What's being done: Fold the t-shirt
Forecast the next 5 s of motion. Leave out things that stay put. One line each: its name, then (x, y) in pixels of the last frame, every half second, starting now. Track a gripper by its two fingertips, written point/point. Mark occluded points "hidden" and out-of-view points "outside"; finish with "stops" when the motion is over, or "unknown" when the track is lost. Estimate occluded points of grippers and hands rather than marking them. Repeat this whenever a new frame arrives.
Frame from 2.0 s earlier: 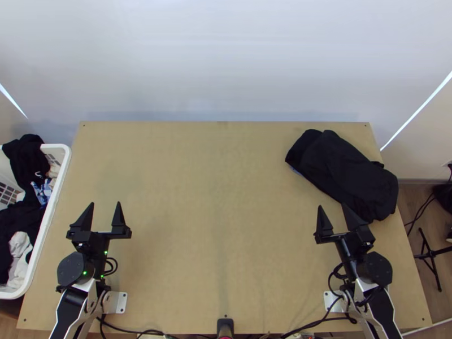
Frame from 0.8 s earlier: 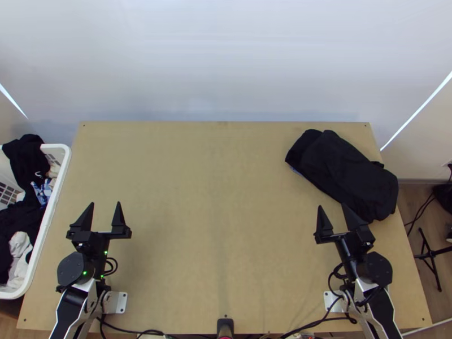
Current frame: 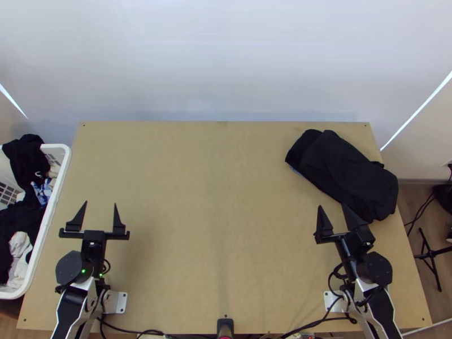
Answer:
robot's left gripper: (88, 200)/(117, 204) (7, 164)/(42, 157) outside/(7, 164) outside/(18, 160) (6, 160)/(23, 159) (10, 153)/(10, 153) outside outside/(22, 148) (19, 150)/(26, 150) (4, 138)/(4, 138) outside

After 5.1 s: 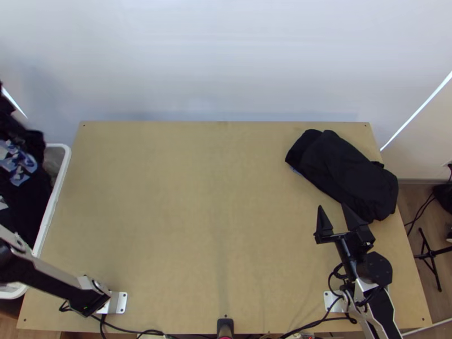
black t-shirt with blue print: (20, 180) (74, 155) (124, 193) (170, 211) (195, 222) (203, 226) stops
robot's left gripper: outside (99, 118)/(99, 118) (210, 190)/(210, 190) (265, 243)/(265, 243) (301, 235)/(315, 253) (245, 150)/(272, 165) (138, 139)/(166, 142) (80, 177)/(109, 173) (58, 188)/(87, 179) (56, 185)/(85, 176) (61, 186)/(90, 178)
robot's right gripper: (317, 206)/(342, 204) (317, 206)/(341, 204) (317, 206)/(342, 204) (317, 206)/(342, 204) (317, 206)/(341, 204) (317, 206)/(341, 204) (317, 206)/(342, 203) (317, 206)/(342, 204) (314, 207)/(339, 204) (292, 209)/(316, 198) (244, 218)/(266, 205)

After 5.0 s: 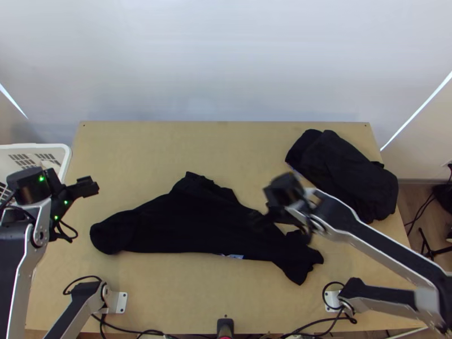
black t-shirt with blue print: (203, 226) (203, 226) (203, 226) (203, 226) (188, 218) (173, 210) (165, 200) (168, 192) stops
robot's right gripper: (244, 218)/(266, 205) (240, 230)/(261, 220) (250, 232)/(255, 229) (246, 230)/(247, 229) (203, 192)/(203, 192) (148, 164)/(148, 164) (131, 133)/(131, 133) (172, 105)/(173, 105) (169, 111)/(196, 98) (172, 213)/(191, 198) (190, 230)/(211, 220)

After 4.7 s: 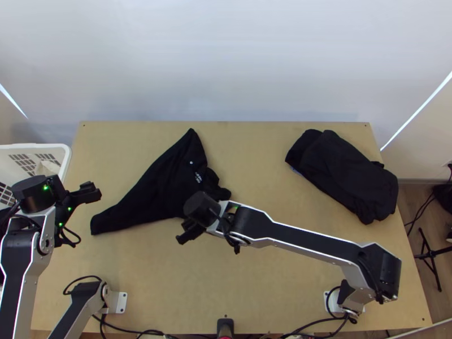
black t-shirt with blue print: (169, 189) (169, 189) (169, 188) (169, 187) (171, 185) (178, 183) (183, 183) stops
robot's right gripper: (184, 222)/(196, 214) (189, 224)/(212, 216) (183, 212)/(194, 208) (189, 199)/(190, 199) (232, 157)/(232, 157) (259, 157)/(259, 157) (266, 150)/(272, 150) (259, 166)/(279, 147) (250, 198)/(251, 187) (240, 198)/(238, 189) (236, 188)/(234, 179)

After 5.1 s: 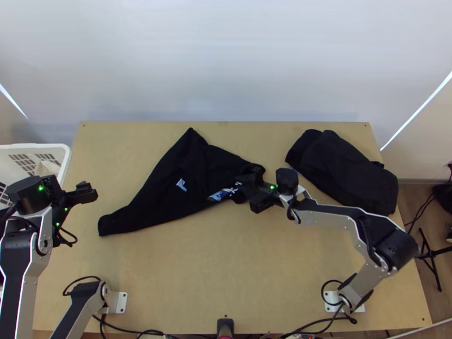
black t-shirt with blue print: (183, 185) (183, 185) (184, 184) (188, 181) (192, 178) (193, 178) (190, 171) (192, 142) (195, 174) (196, 206) (196, 207)
robot's left gripper: (56, 188)/(87, 182) (56, 186)/(87, 180) (55, 186)/(86, 179) (63, 188)/(93, 182) (93, 192)/(118, 189) (121, 195)/(143, 195) (135, 184)/(135, 184) (99, 117)/(99, 117) (145, 212)/(145, 212) (163, 260)/(171, 268) (159, 206)/(179, 214)
robot's right gripper: (236, 186)/(234, 177) (235, 178)/(234, 175) (227, 167)/(227, 166) (246, 127)/(246, 127) (261, 138)/(261, 138) (266, 139)/(266, 139) (267, 132)/(268, 132) (269, 105)/(269, 105) (281, 106)/(281, 106) (281, 109)/(281, 109) (280, 113)/(280, 113)

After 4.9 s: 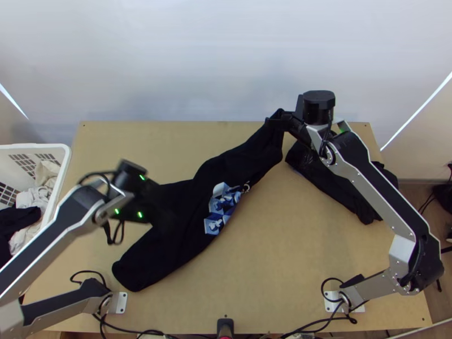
black t-shirt with blue print: (196, 207) (196, 207) (196, 207) (196, 207) (196, 207) (194, 198) (186, 172) (178, 126) (185, 89) (210, 159) (222, 215)
robot's left gripper: (165, 213)/(184, 225) (139, 199)/(158, 195) (131, 199)/(150, 194) (135, 198)/(148, 194) (144, 197)/(150, 195) (143, 189)/(143, 189) (97, 134)/(97, 134) (44, 77)/(44, 77) outside outside outside
robot's right gripper: (280, 112)/(281, 112) (279, 115)/(279, 115) (279, 114)/(279, 114) (277, 113)/(278, 113) (279, 112)/(279, 112) (284, 113)/(284, 113) (306, 116)/(306, 116) (323, 74)/(324, 74) (361, 4)/(361, 4) (440, 117)/(441, 117) outside

